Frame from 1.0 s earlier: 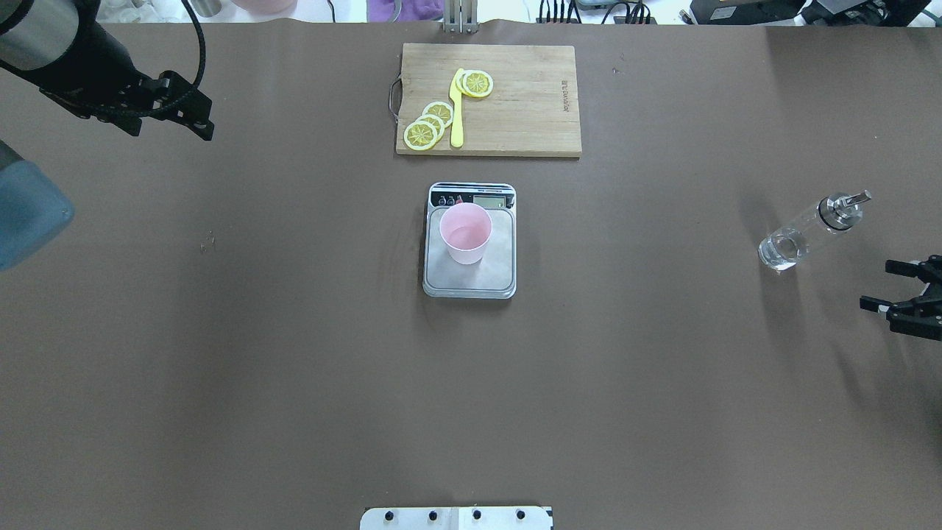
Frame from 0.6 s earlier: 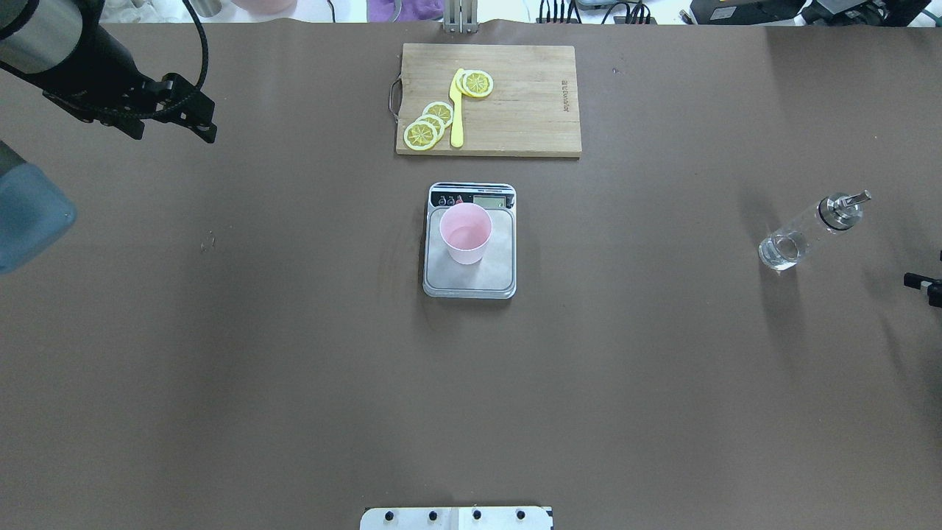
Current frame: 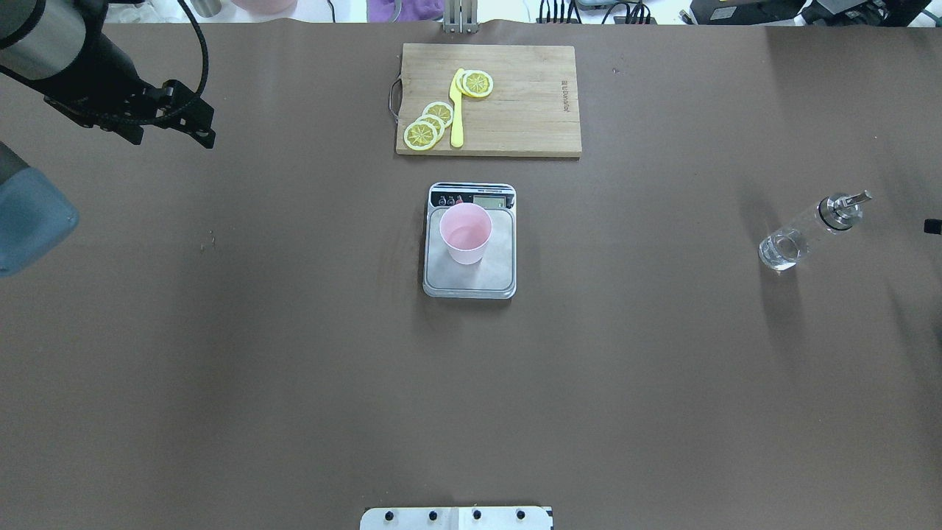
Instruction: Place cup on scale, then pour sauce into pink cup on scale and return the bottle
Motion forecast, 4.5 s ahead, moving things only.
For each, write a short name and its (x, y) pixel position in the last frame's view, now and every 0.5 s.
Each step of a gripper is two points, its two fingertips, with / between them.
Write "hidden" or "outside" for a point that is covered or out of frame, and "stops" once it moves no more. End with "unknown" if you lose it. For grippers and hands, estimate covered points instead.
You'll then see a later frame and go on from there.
robot's left gripper: (143, 138)/(209, 142) (117, 146)/(182, 157) (36, 134)/(99, 154) outside/(44, 168) outside/(1, 176) outside outside outside outside outside
robot's right gripper: (920, 228)/outside (931, 210)/outside (941, 200)/outside outside outside outside outside outside outside outside

